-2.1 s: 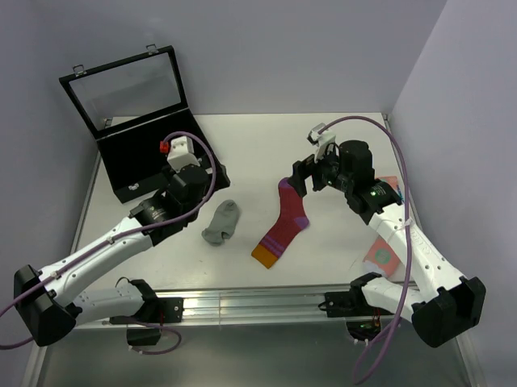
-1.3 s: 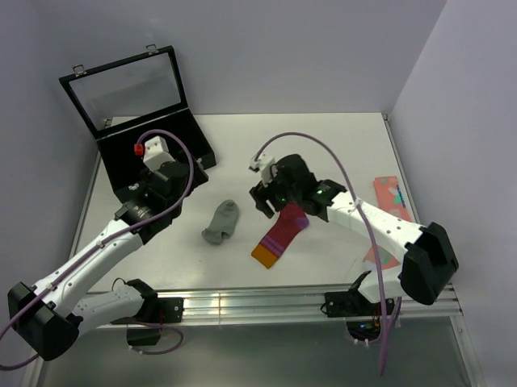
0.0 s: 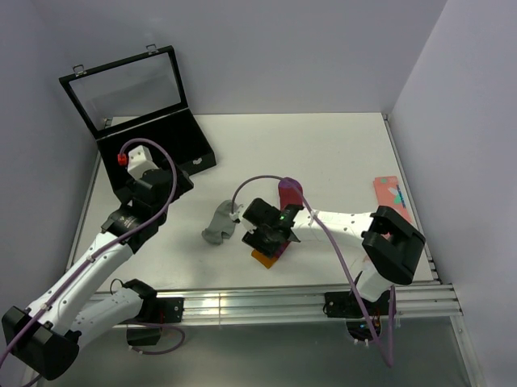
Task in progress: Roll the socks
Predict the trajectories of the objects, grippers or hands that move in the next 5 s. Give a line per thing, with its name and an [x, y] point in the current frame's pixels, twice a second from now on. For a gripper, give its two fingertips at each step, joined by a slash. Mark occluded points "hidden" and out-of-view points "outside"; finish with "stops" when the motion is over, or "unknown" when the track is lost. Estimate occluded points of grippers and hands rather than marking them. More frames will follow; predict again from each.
red sock with purple toe and orange cuff: [284, 225] [281, 220] [262, 207] [265, 202] [265, 202] [265, 202] [265, 202] [265, 202] [265, 202] [266, 204] [268, 205]
robot's left gripper: [161, 186]/[184, 173] [160, 186]/[183, 173] [160, 185]/[183, 173] [161, 185]/[184, 173] [163, 184]/[186, 172] [163, 184]/[186, 172] [163, 183]/[186, 171] [165, 184]/[187, 172] [165, 185]/[188, 173] [176, 188]/[195, 179] [221, 190]/[231, 190]
robot's right gripper: [265, 253]/[273, 240] [262, 248]/[271, 235] [246, 234]/[253, 221] [251, 220]/[259, 208] [248, 241]/[253, 231] [249, 242]/[254, 232] [245, 242]/[250, 233] [246, 241]/[249, 235] [247, 239]/[249, 236] [255, 239]/[255, 238] [266, 244]/[266, 244]

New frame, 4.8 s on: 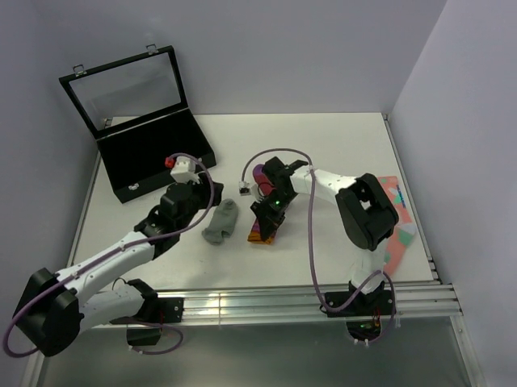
red sock with purple toe and orange cuff: [267, 204] [270, 207] [271, 206] [272, 206] [273, 206] [274, 206] [274, 206] [274, 206] [274, 206] [277, 204] [278, 203]
robot's left gripper: [210, 185]/[221, 184] [242, 201]/[250, 204] [257, 219]/[264, 225] [263, 230]/[270, 236] [266, 232]/[273, 238] [267, 233]/[273, 239] [268, 235]/[274, 241] [270, 235]/[275, 240] [274, 239]/[274, 239] [279, 237]/[279, 237] [282, 237]/[282, 237]
robot's right gripper: [262, 239]/[262, 239] [271, 243]/[271, 243] [274, 243]/[274, 243] [274, 242]/[274, 242] [275, 242]/[275, 242] [276, 241]/[276, 241] [276, 241]/[276, 241] [277, 241]/[277, 241] [278, 240]/[278, 240] [281, 233]/[285, 231] [294, 223]/[299, 220]

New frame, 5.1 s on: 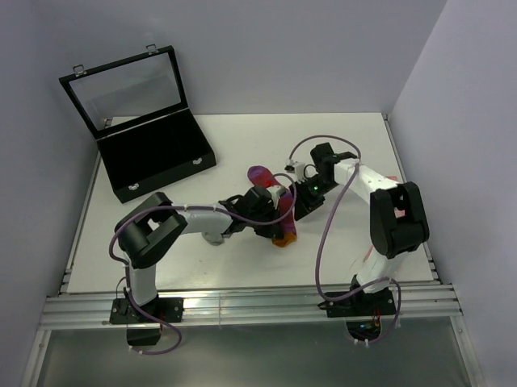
red sock with purple toe and orange cuff: [279, 203] [277, 201] [274, 198] [274, 198] [274, 198] [274, 197] [273, 197] stops
robot's left gripper: [282, 237]/[282, 237] [279, 234]/[279, 234] [274, 230]/[274, 230] [274, 230]/[274, 230] [274, 230]/[274, 230] [274, 231]/[274, 231] [273, 230]/[276, 229] [273, 230]/[280, 228] [272, 228]/[279, 227] stops
robot's right gripper: [296, 219]/[300, 216] [298, 219]/[302, 214] [282, 228]/[285, 219] [280, 228]/[285, 218] [279, 232]/[282, 224] [282, 228]/[283, 227] stops

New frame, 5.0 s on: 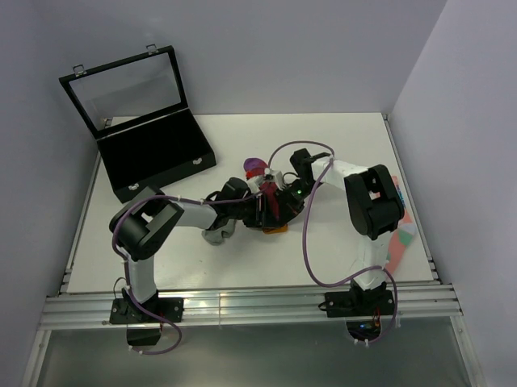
red sock with purple toe and orange cuff: [270, 194] [270, 194] [275, 194] [276, 195] [273, 198] [271, 202] [268, 205] stops
robot's left gripper: [271, 226]/[279, 226] [272, 226]/[273, 226] [280, 224]/[280, 224] [278, 226]/[278, 226] [272, 231]/[272, 231] [267, 237]/[267, 237] [262, 240]/[262, 240] [260, 241]/[260, 241] [259, 241]/[259, 241] [257, 239]/[261, 237] [259, 230]/[263, 228]
robot's right gripper: [281, 224]/[281, 224] [280, 225]/[280, 225] [286, 223]/[289, 220] [297, 216]/[304, 212] [293, 228]/[296, 221] [280, 239]/[280, 231] [272, 248]/[271, 238] [267, 250]/[265, 239] [264, 246]/[263, 236] [267, 243]/[267, 239] [279, 243]/[278, 241]

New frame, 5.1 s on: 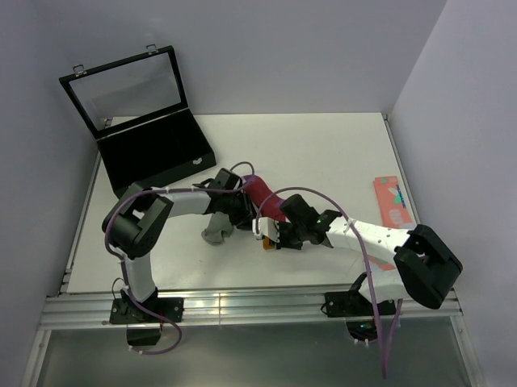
red sock with purple toe and orange cuff: [269, 208] [271, 207] [272, 206] [275, 206] [278, 206] stops
robot's left gripper: [259, 228]/[263, 226] [263, 227]/[268, 225] [263, 223]/[268, 223] [268, 220]/[273, 222] [279, 225]/[284, 229] [280, 229]/[285, 233] [280, 231]/[286, 236] [282, 234]/[286, 236] [289, 235]/[289, 235] [284, 237]/[284, 237] [284, 239]/[284, 239]
robot's right gripper: [280, 245]/[280, 242] [283, 240]/[283, 238] [286, 238]/[286, 236] [286, 238]/[287, 237] [287, 239]/[288, 238] [289, 239]/[289, 238] [289, 238]/[289, 238] [289, 238]/[290, 237] [291, 238]/[293, 235] [295, 219]/[299, 213] [299, 231]/[301, 222]

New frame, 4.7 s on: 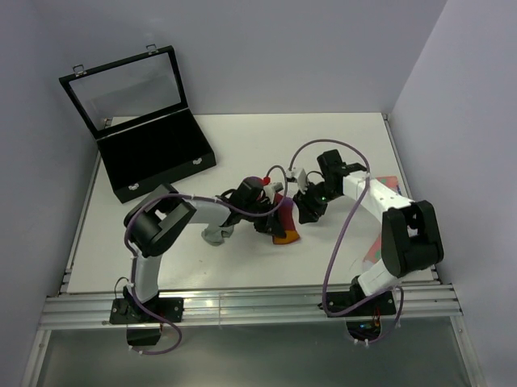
red sock with purple toe and orange cuff: [279, 207] [279, 211] [277, 215] [276, 217] [275, 217] [274, 215] stops
robot's left gripper: [285, 237]/[285, 237] [282, 243]/[282, 243] [277, 248]/[277, 248] [277, 248]/[277, 248] [276, 248]/[276, 248] [275, 245]/[276, 245] [273, 236]/[276, 235] [266, 231]/[269, 230] [267, 230]/[270, 231] [275, 227]/[280, 231] [276, 231]/[283, 237]
robot's right gripper: [299, 222]/[303, 214] [294, 243]/[294, 232] [286, 254]/[284, 241] [281, 257]/[279, 245] [281, 253]/[279, 245] [283, 248]/[282, 244] [286, 243]/[286, 239] stops

